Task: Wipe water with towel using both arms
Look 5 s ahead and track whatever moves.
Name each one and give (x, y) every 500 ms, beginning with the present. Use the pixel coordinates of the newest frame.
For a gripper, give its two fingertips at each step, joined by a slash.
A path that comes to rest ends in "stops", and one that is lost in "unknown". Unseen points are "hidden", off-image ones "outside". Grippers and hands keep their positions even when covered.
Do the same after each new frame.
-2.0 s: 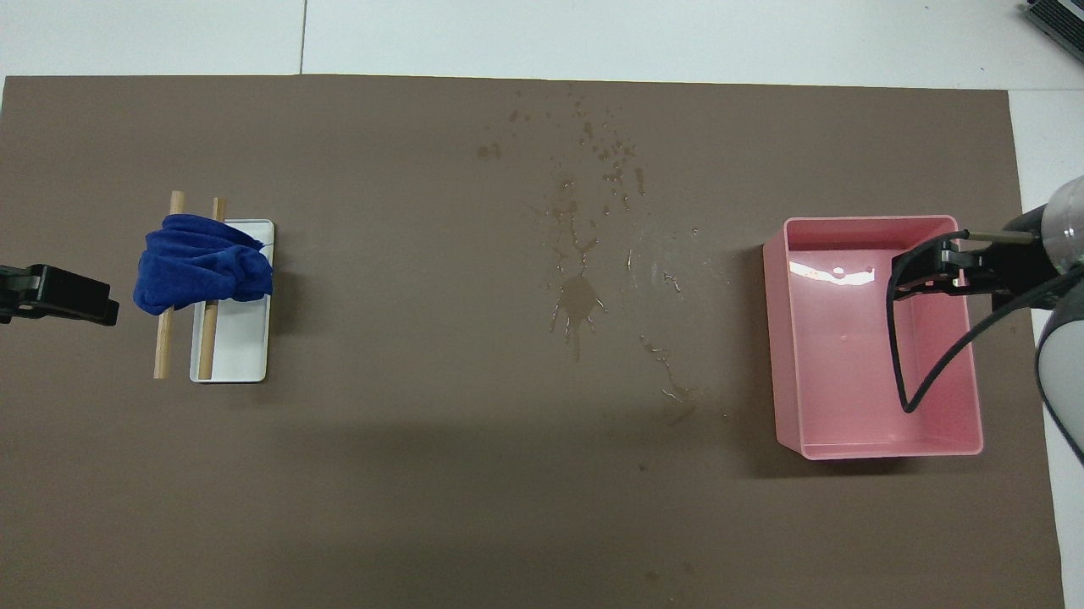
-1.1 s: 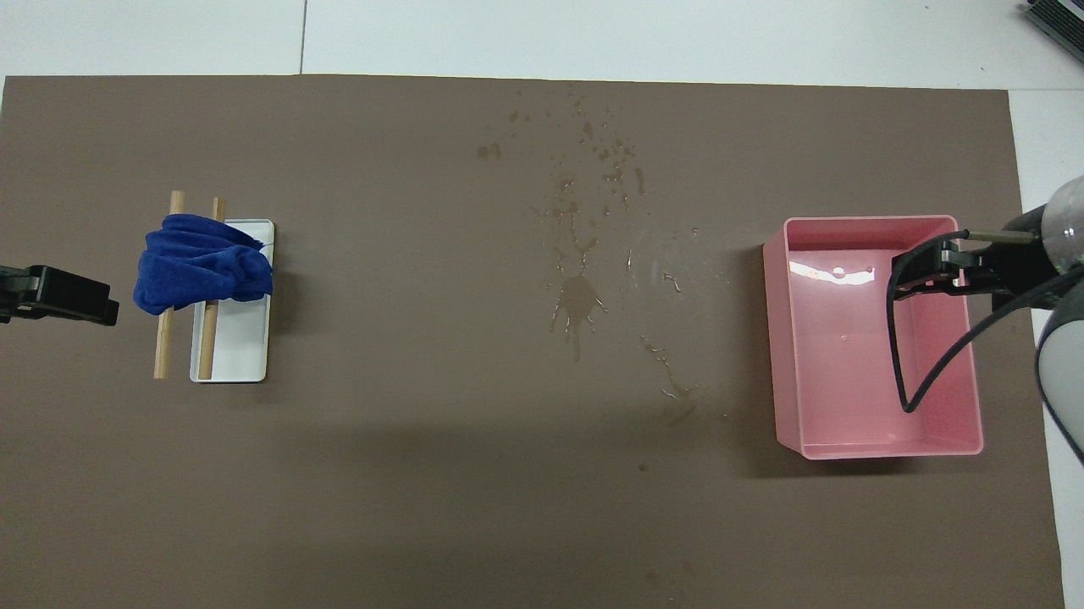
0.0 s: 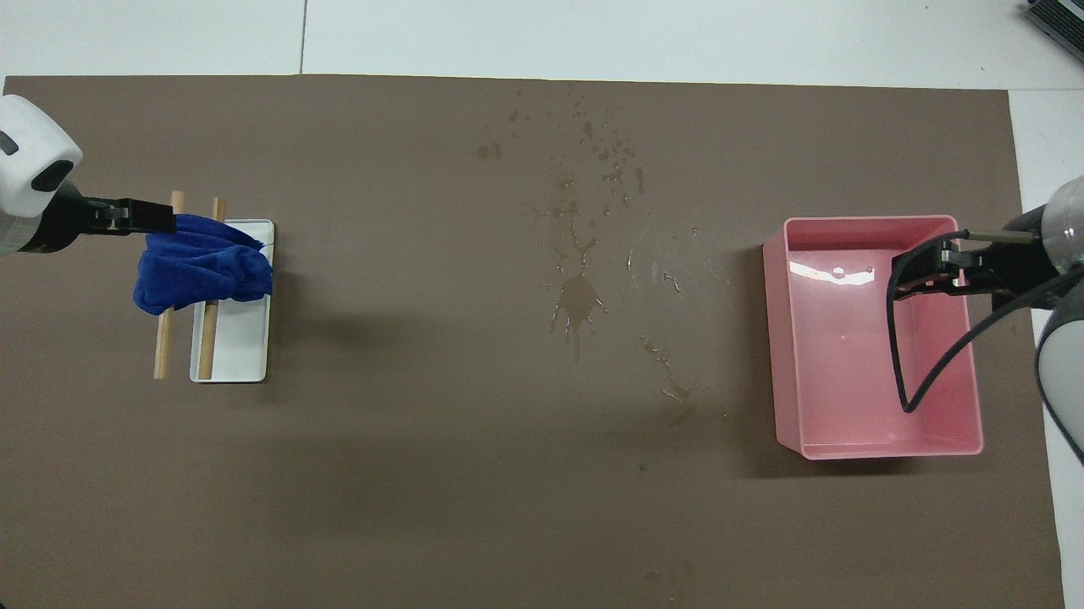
blue towel: (202, 264) (202, 264) (202, 263) (198, 260) (182, 259) (204, 266) (260, 254) (324, 227) (369, 196) (380, 171) (378, 158)
robot's left gripper: (168, 222)/(90, 223) (185, 231)/(115, 239) (192, 240)/(140, 247) (174, 239)/(157, 241) (153, 241)/(145, 242) (166, 243)/(158, 248) (220, 234)/(215, 243) (275, 212)/(273, 224) (321, 180)/(322, 192) (333, 159)/(336, 170) (330, 148)/(333, 159)

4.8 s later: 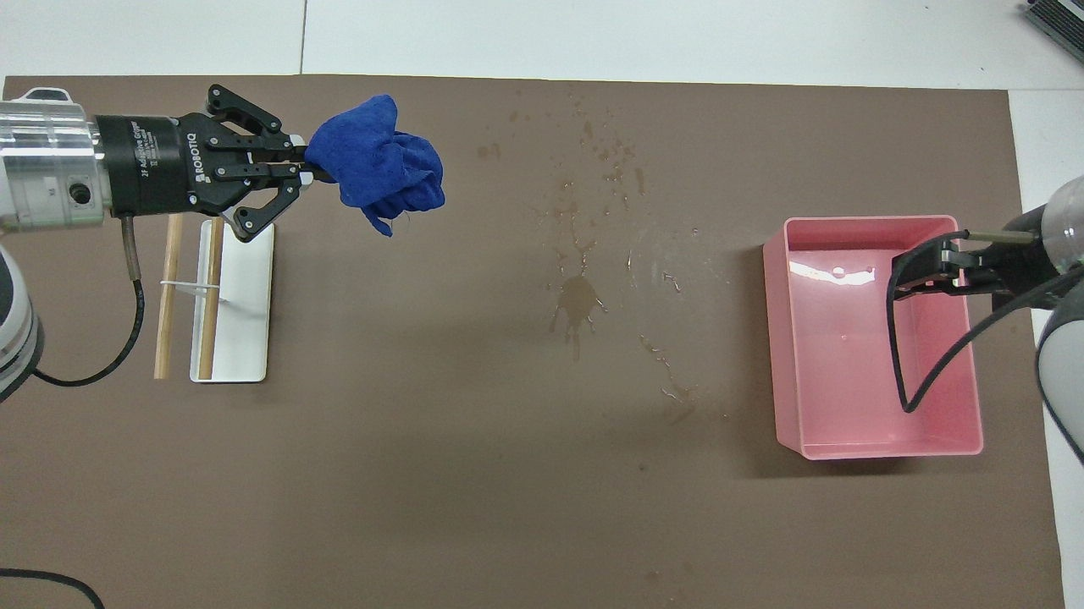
blue towel: (378, 161) (378, 154) (388, 152) (394, 151) (390, 148) (392, 148) (401, 149) (419, 154) (447, 185) (477, 225) (486, 234)
robot's left gripper: (330, 153)/(333, 164) (329, 144)/(332, 155) (345, 148)/(349, 159) (347, 145)/(350, 156) (342, 140)/(346, 151) (347, 143)/(351, 154) (352, 143)/(356, 154) (369, 143)/(373, 154) (417, 211)/(420, 223) (460, 212)/(464, 224) (464, 223)/(468, 234)
robot's right gripper: (992, 302)/(897, 291) (992, 302)/(897, 291) (992, 302)/(897, 291) (992, 302)/(897, 291) (992, 302)/(897, 291) (1001, 329)/(905, 317) (890, 331)/(816, 279) (680, 298)/(646, 207) (577, 254)/(560, 161) (488, 285)/(474, 194) (485, 259)/(479, 215)

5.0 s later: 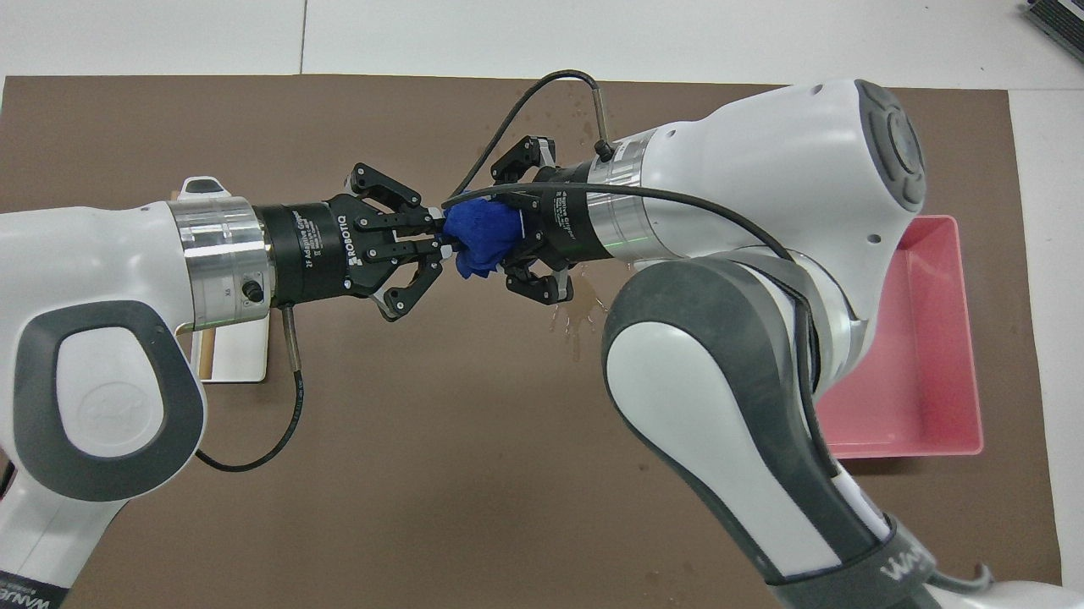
blue towel: (486, 233) (486, 230) (525, 229) (610, 223) (632, 188) (599, 184) (559, 197) (539, 239) (552, 275) (589, 308) (610, 325)
robot's left gripper: (464, 223)/(468, 234) (457, 211)/(465, 236) (378, 152)/(413, 243) (318, 138)/(333, 234) (312, 172)/(281, 252) (221, 240)/(150, 276) (150, 306)/(56, 290) (128, 317)/(33, 300) (133, 316)/(39, 300) (143, 297)/(49, 290) (147, 294)/(52, 289)
robot's right gripper: (485, 259)/(479, 215) (486, 252)/(481, 217) (522, 250)/(517, 214) (613, 245)/(604, 210) (652, 210)/(638, 181) (583, 192)/(569, 168) (560, 210)/(545, 192) (534, 270)/(517, 254) (558, 310)/(541, 296) (595, 338)/(578, 324) (629, 366)/(611, 351)

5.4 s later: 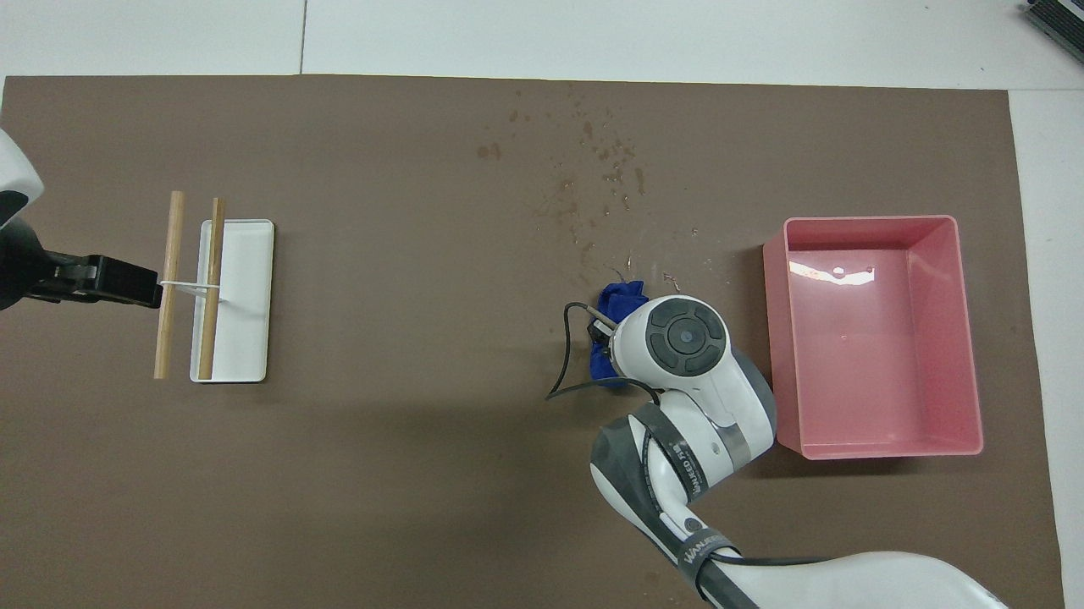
blue towel: (620, 332) (619, 328) (628, 310) (671, 287) (790, 294) (856, 328) (855, 358) (844, 372) (845, 382) stops
robot's right gripper: (629, 366)/(611, 351) (630, 364)/(612, 349) (631, 327)/(612, 310) (687, 308)/(665, 289) (813, 308)/(785, 293) (897, 343)/(870, 335) (876, 377)/(851, 372) (918, 351)/(851, 339) (988, 290)/(906, 276) (1022, 289)/(930, 275) (1027, 291)/(933, 278)

